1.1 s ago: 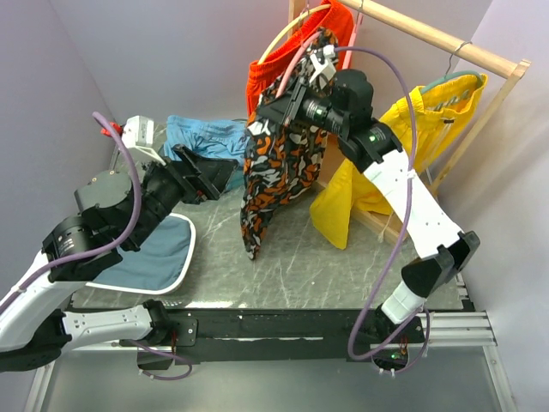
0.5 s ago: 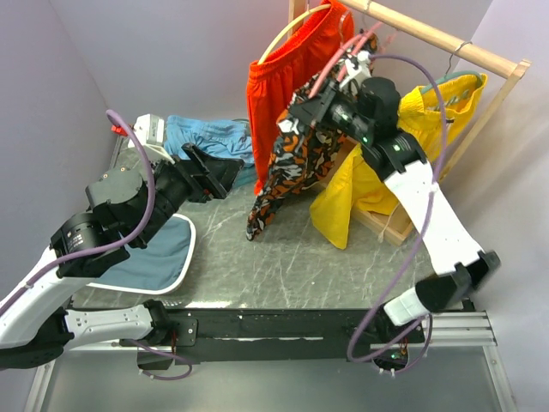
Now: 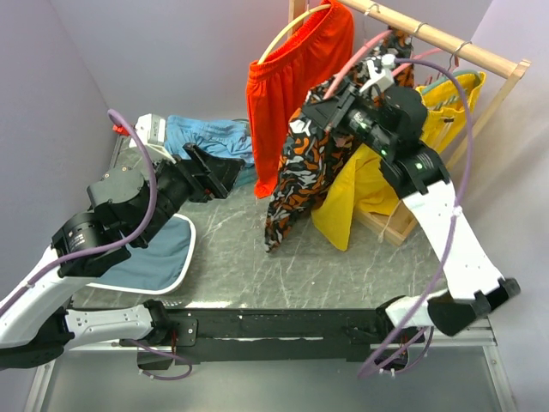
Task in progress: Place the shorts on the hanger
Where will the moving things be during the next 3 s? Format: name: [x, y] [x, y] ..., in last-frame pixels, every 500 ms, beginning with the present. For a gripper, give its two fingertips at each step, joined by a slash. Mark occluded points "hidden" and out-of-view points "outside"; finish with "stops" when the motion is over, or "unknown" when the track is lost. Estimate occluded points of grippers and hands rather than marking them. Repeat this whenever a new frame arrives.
orange camouflage shorts: [329, 139] [310, 129] [307, 121] [309, 119] [309, 123] [309, 120] [314, 114]
pink hanger: [365, 66] [335, 49] [333, 42] [336, 41] [335, 47] stops
pink hanger: [403, 79] [393, 83] [389, 80] [391, 82] [390, 80] [390, 85] [387, 92]
robot's left gripper: [216, 162]/[243, 161] [219, 158]/[247, 155] [213, 152]/[240, 149] [214, 153]/[240, 150] [217, 159]/[243, 155] [217, 164]/[245, 160] [226, 192]/[252, 188]
robot's right gripper: [304, 107]/[306, 108] [283, 84]/[286, 85] [282, 67]/[285, 68] [290, 64]/[292, 65] [287, 74]/[291, 77] [283, 86]/[300, 95] [264, 189]/[284, 186]

